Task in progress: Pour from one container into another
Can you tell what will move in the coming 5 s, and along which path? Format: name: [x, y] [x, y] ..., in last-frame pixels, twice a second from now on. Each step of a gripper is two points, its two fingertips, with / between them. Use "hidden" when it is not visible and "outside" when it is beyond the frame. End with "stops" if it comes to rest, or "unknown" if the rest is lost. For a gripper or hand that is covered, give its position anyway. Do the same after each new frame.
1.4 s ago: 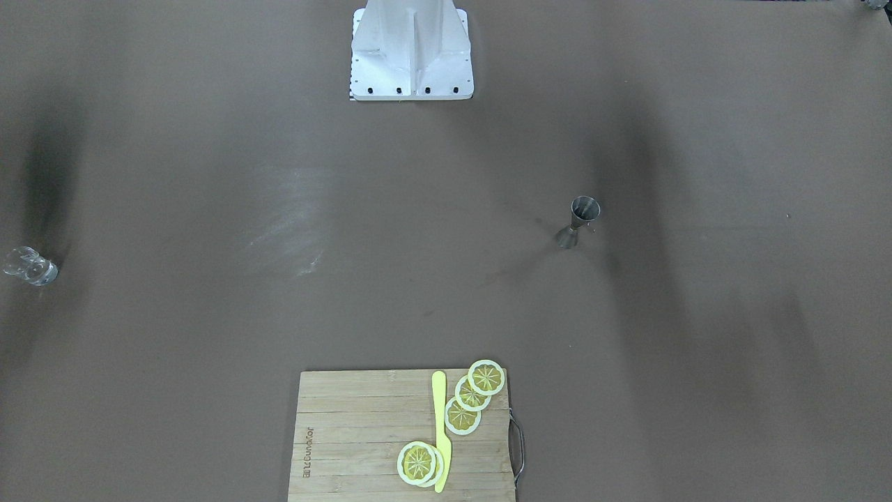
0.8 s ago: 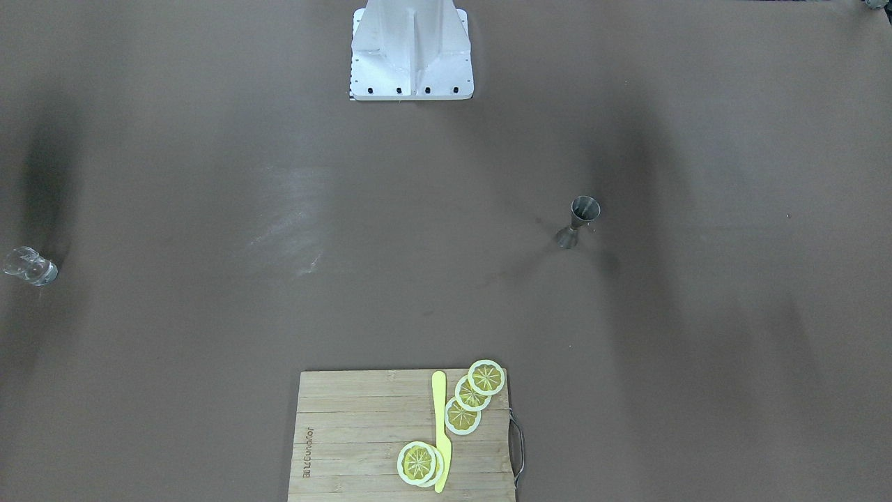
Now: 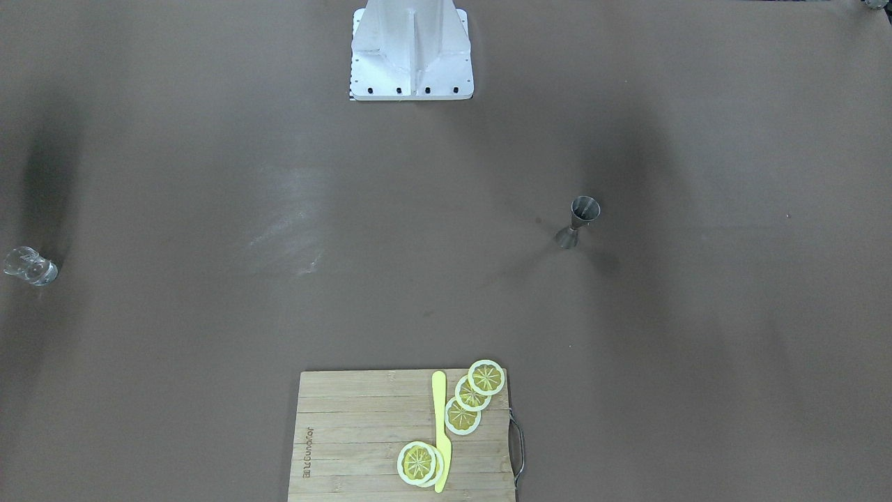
robot's left gripper: outside outside outside outside outside/[889, 199] [858, 203]/[801, 194] [775, 195]/[717, 187] [714, 190]/[657, 183] [667, 184]/[612, 180] [634, 171]/[582, 170] [612, 181]/[564, 179]

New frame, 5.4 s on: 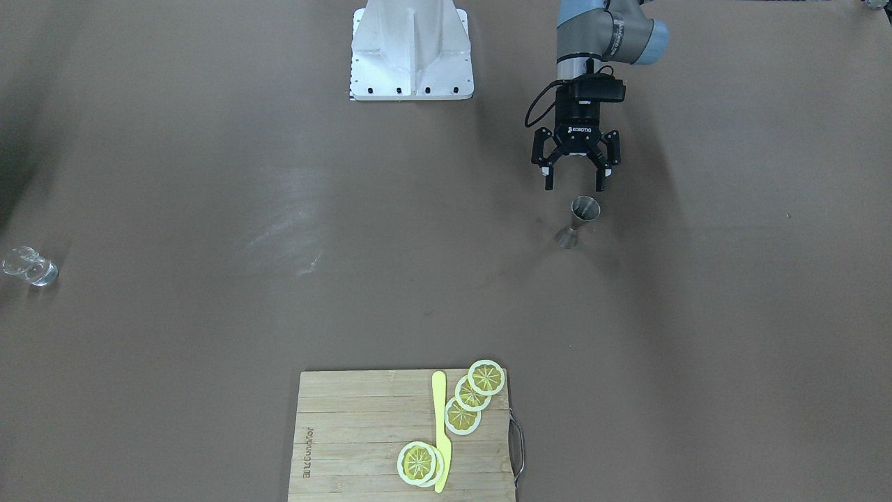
robot's left gripper: [599, 192]/[552, 191] [591, 203]/[545, 202] [587, 208]/[543, 206] [591, 210]/[545, 209] [591, 216]/[545, 216] [592, 218]/[547, 218] [597, 221]/[551, 221] [601, 225]/[555, 226] [604, 229]/[558, 231] [597, 234]/[551, 236] [593, 236]/[548, 237]
robot's right gripper: outside outside outside outside [10, 238]/outside [18, 228]/outside [20, 229]/outside [26, 239]/outside [37, 241]/outside [48, 238]/[4, 277] [47, 238]/[3, 276]

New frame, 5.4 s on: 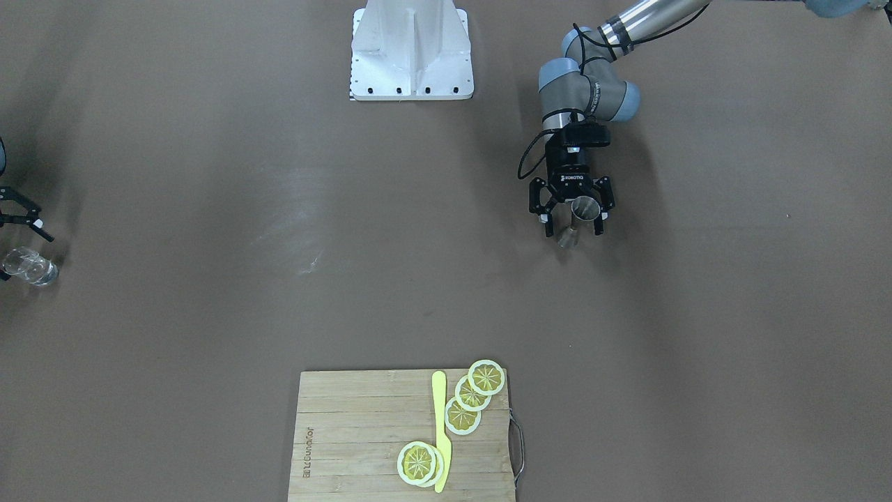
small clear glass cup: [31, 266] [31, 266] [32, 266] [36, 264] [64, 278] [104, 299] [144, 321] [181, 313] [217, 302] [239, 291] [238, 281]
steel double-cone jigger: [578, 222] [578, 221] [576, 220] [573, 217] [562, 225] [547, 239] [533, 252] [494, 259] [452, 265] [421, 270] [410, 272]
robot's left gripper: [598, 236]/[552, 237] [596, 238]/[557, 240] [582, 243]/[571, 243] [579, 242]/[568, 242] [565, 233]/[554, 233] [553, 242]/[541, 242] [539, 280]/[526, 280] [497, 306]/[483, 307] [459, 305]/[445, 306] [435, 300]/[422, 301] [422, 300]/[409, 302]
robot's right gripper: [47, 240]/[5, 276] [51, 248]/[12, 282] [51, 258]/[23, 282] [51, 260]/[28, 280] [62, 268]/[39, 288] [94, 300]/[70, 322] [164, 326]/[137, 347] [219, 320]/[192, 340] [257, 312]/[228, 332] [268, 294]/[240, 314] [278, 277]/[248, 297]

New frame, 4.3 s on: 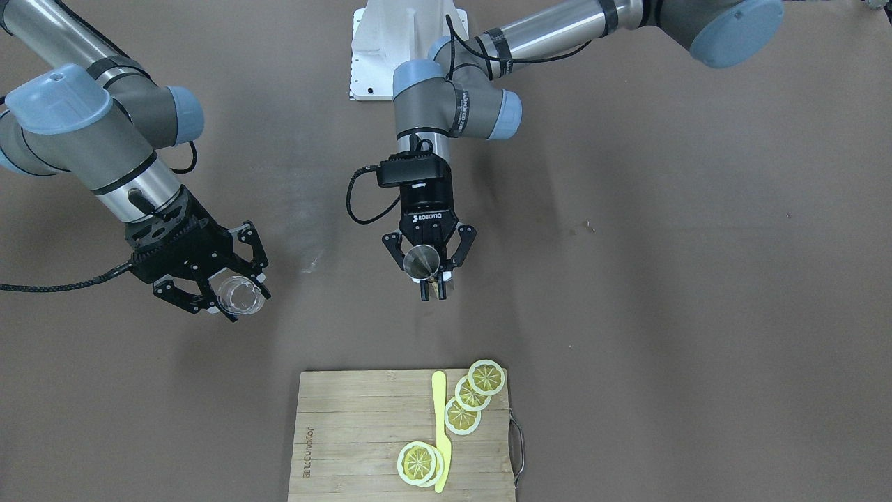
small clear glass cup: [240, 294] [239, 284] [238, 274] [237, 264] [244, 260] [251, 260] [257, 273] [281, 281] [296, 278] [299, 266] [303, 253]
steel double-cone jigger: [425, 269] [414, 271] [403, 274] [392, 276] stops
robot's left gripper: [442, 302]/[428, 303] [425, 299]/[412, 300] [417, 304]/[404, 305] [408, 305]/[396, 307] stops
robot's right gripper: [266, 300]/[237, 319] [275, 283]/[246, 303] [275, 270]/[246, 290] [264, 269]/[234, 290] [273, 263]/[241, 285] [278, 262]/[247, 286] [285, 278]/[253, 302] [309, 293]/[277, 319] [325, 283]/[294, 308] [330, 262]/[302, 287] [326, 253]/[299, 277]

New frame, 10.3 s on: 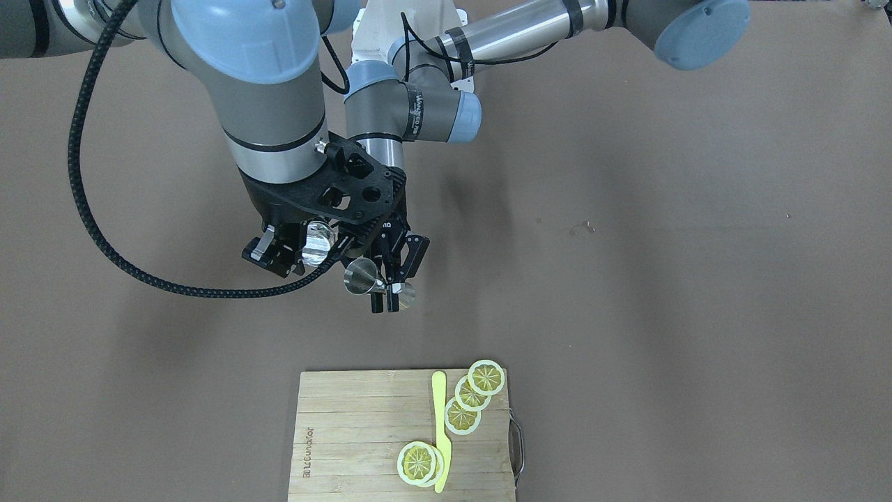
small clear glass cup: [305, 245] [302, 243] [300, 241] [296, 238] [292, 235] [287, 232] [294, 235] [301, 238] [301, 240] [273, 244] [241, 247]
steel double-cone jigger: [378, 283] [372, 282] [367, 281] [363, 280] [361, 279] [360, 279] [360, 279] [360, 279] [360, 279] [356, 278] [353, 276]
robot's left gripper: [393, 314]/[380, 315] [391, 313]/[378, 313] [385, 312]/[372, 313] [376, 311]/[363, 311] [375, 310]/[361, 311] [375, 311]/[362, 311] [376, 311]/[362, 312] [375, 311]/[362, 312] [375, 311]/[361, 312] [375, 311]/[362, 312] [367, 308]/[353, 308]
robot's right gripper: [321, 241]/[299, 272] [322, 246]/[301, 277] [315, 240]/[295, 271] [310, 232]/[290, 264] [303, 230]/[284, 262] [301, 227]/[282, 260] [309, 228]/[291, 261] [315, 232]/[297, 264] [319, 232]/[301, 265] [293, 247]/[273, 281] [243, 236]/[218, 268]

